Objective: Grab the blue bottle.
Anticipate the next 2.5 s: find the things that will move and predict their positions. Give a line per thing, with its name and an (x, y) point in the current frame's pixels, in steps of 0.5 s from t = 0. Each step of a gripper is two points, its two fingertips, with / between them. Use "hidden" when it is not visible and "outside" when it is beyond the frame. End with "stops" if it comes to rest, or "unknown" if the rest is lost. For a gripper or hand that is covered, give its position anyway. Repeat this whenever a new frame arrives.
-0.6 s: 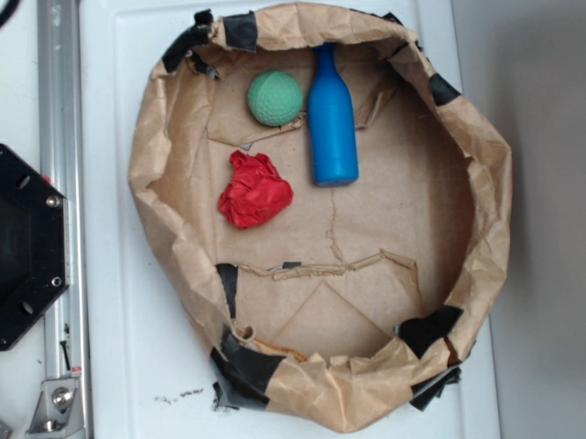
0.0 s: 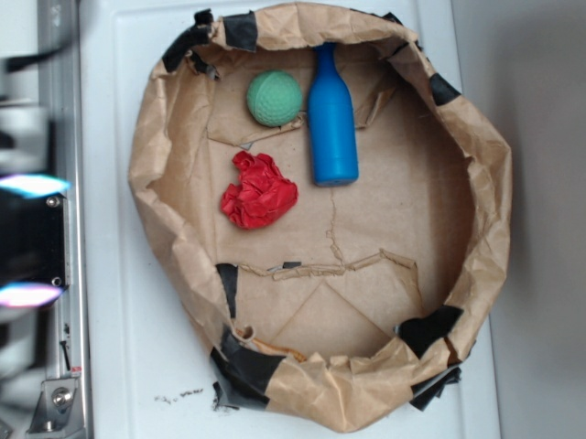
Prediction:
blue bottle: (331, 117) (331, 117) hidden (309, 99) hidden hidden
green ball: (275, 98) hidden hidden (239, 104) hidden hidden
black robot gripper: (68, 186)/(60, 293) (292, 113)/(259, 239) (331, 93)/(299, 185) (336, 73)/(309, 160) (351, 96)/(328, 187) (364, 123)/(344, 219)

